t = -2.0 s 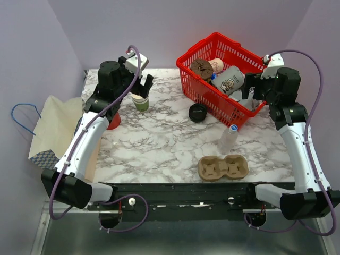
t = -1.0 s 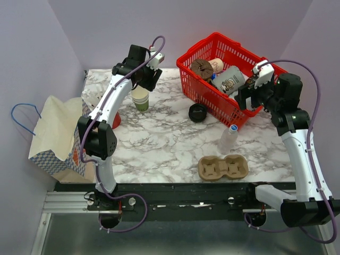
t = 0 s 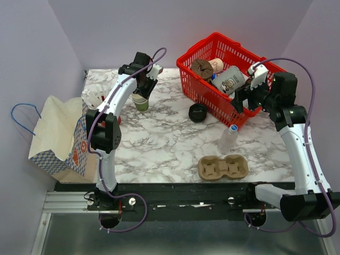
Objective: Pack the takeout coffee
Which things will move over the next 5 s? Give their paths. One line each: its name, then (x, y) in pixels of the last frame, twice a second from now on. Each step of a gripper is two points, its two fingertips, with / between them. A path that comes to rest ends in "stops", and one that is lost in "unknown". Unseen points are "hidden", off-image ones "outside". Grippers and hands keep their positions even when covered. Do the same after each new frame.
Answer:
green paper cup: (140, 99) (140, 99) (140, 99) (133, 98) (134, 100) (134, 100) (129, 98) (126, 95) (128, 96) (132, 104) (128, 109)
stack of green paper cups: (141, 102) (140, 101) (142, 102) (133, 101) (136, 103) (135, 103) (130, 101) (127, 98) (129, 99) (134, 107) (130, 111)
robot's left gripper: (143, 96)/(148, 99) (145, 96)/(145, 96) (143, 93)/(143, 93) (138, 94)/(138, 94) (137, 90)/(137, 90) (136, 91)/(136, 91) (135, 93)/(135, 93) (134, 96)/(134, 96) (134, 92)/(134, 92) (133, 95)/(133, 95) (131, 102)/(131, 102)
robot's right gripper: (232, 101)/(248, 92) (231, 103)/(248, 94) (231, 104)/(247, 94) (230, 103)/(246, 94) (228, 104)/(244, 95) (228, 104)/(243, 96) (227, 105)/(243, 97) (226, 105)/(242, 97) (225, 106)/(240, 98) (212, 100)/(225, 91) (163, 86)/(175, 84)

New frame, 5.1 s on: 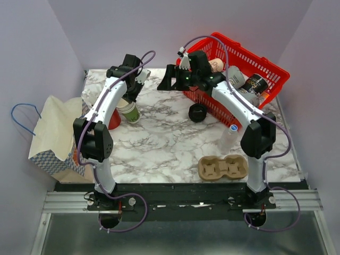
green paper cup: (127, 109) (127, 110) (128, 109) (127, 109) (125, 109) (125, 108) (127, 107) (127, 104) (135, 99) (146, 113) (154, 140)
robot's left gripper: (130, 102)/(130, 102) (129, 103)/(129, 103) (130, 102)/(130, 102) (131, 102)/(131, 102) (131, 103)/(131, 103) (130, 102)/(130, 102) (132, 102)/(132, 102) (130, 98)/(130, 98) (139, 89)/(139, 89) (153, 128)/(153, 128) (160, 142)/(160, 142)
robot's right gripper: (158, 88)/(171, 89) (145, 93)/(157, 95) (137, 97)/(148, 100) (133, 100)/(144, 103) (133, 103)/(144, 106) (133, 102)/(145, 104) (137, 106)/(149, 108) (136, 105)/(149, 107) (148, 95)/(159, 95) (185, 91)/(197, 87) (191, 99)/(205, 93)

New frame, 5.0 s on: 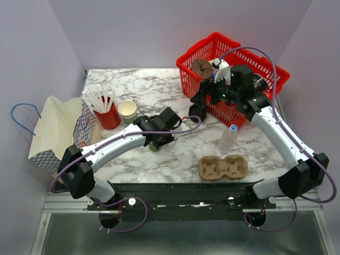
stack of green paper cups: (129, 113) (129, 113) (129, 113) (129, 113) (130, 107) (133, 98) (135, 94) (136, 98) stops
robot's left gripper: (160, 142)/(160, 142) (161, 136)/(164, 142) (132, 101)/(139, 107) (129, 110)/(136, 115) (134, 113)/(135, 114) (137, 100)/(137, 100) (139, 97)/(140, 98) (137, 92)/(143, 97) (127, 73)/(137, 77) (127, 83)/(137, 88) (126, 84)/(136, 88)
robot's right gripper: (191, 99)/(205, 93) (192, 99)/(206, 92) (193, 94)/(207, 86) (194, 95)/(209, 87) (196, 97)/(210, 89) (197, 101)/(211, 91) (198, 111)/(204, 97) (189, 114)/(194, 103) (186, 116)/(194, 110) (186, 120)/(193, 115) (186, 117)/(192, 113)

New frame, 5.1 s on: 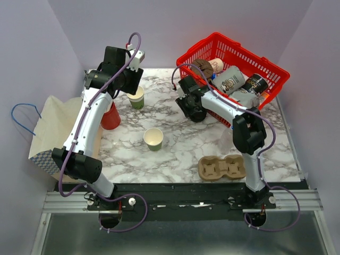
black coffee lid: (198, 112) (198, 112) (198, 112) (197, 111) (194, 106) (182, 101) (171, 105) (173, 108) (173, 109) (173, 108) (171, 107)
robot's left gripper: (126, 84)/(136, 88) (126, 84)/(136, 88) (126, 84)/(136, 88) (126, 84)/(136, 88) (126, 84)/(136, 88) (133, 99)/(141, 109) (159, 106)/(161, 120) (168, 105)/(168, 117) (169, 107)/(168, 115) (170, 108)/(169, 113) (171, 115)/(171, 115)
robot's right gripper: (186, 116)/(191, 112) (187, 115)/(190, 113) (188, 114)/(190, 113) (189, 113)/(189, 113) (190, 106)/(190, 106) (177, 105)/(177, 105) (173, 109)/(173, 109) (174, 113)/(174, 113) stops

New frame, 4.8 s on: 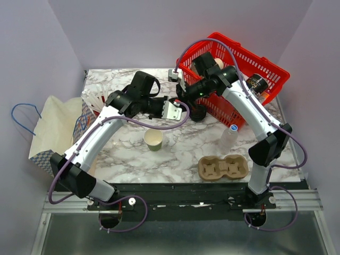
black coffee lid: (173, 107) (167, 107) (161, 114) (159, 127) (159, 132) (156, 133) (158, 134) (169, 135) (184, 141) stops
robot's left gripper: (171, 112)/(171, 113) (170, 116)/(170, 116) (165, 117)/(165, 117) (160, 127)/(160, 127) (158, 130)/(158, 130) (154, 133)/(154, 133) (151, 134)/(152, 134) (147, 129)/(149, 130) (143, 126)/(145, 127) stops
robot's right gripper: (174, 113)/(174, 113) (174, 111)/(175, 102) (172, 104)/(178, 95) (167, 113)/(171, 108) (167, 117)/(171, 115) (165, 120)/(169, 117) (163, 121)/(167, 119) (164, 125)/(167, 119) (180, 151)/(178, 140) (183, 148)/(182, 140) (184, 150)/(183, 145)

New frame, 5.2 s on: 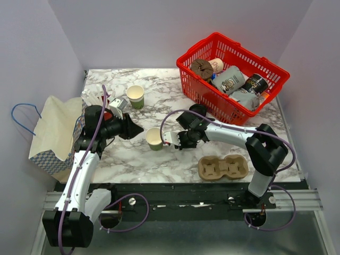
black coffee lid: (185, 140) (179, 126) (174, 111) (158, 124) (154, 129) (154, 132) stops
robot's left gripper: (140, 127)/(143, 128) (140, 127)/(143, 128) (137, 122)/(142, 125) (127, 119)/(136, 126) (130, 123)/(139, 131) (137, 125)/(145, 133) (141, 125)/(148, 133) (144, 124)/(151, 132) (146, 124)/(152, 132) stops
robot's right gripper: (184, 148)/(184, 146) (186, 146)/(186, 146) (176, 121)/(176, 121) (161, 123)/(161, 123) (156, 125)/(156, 125) (156, 127)/(156, 127) (155, 128)/(155, 128) (156, 128)/(156, 128) (158, 127)/(158, 127) stops

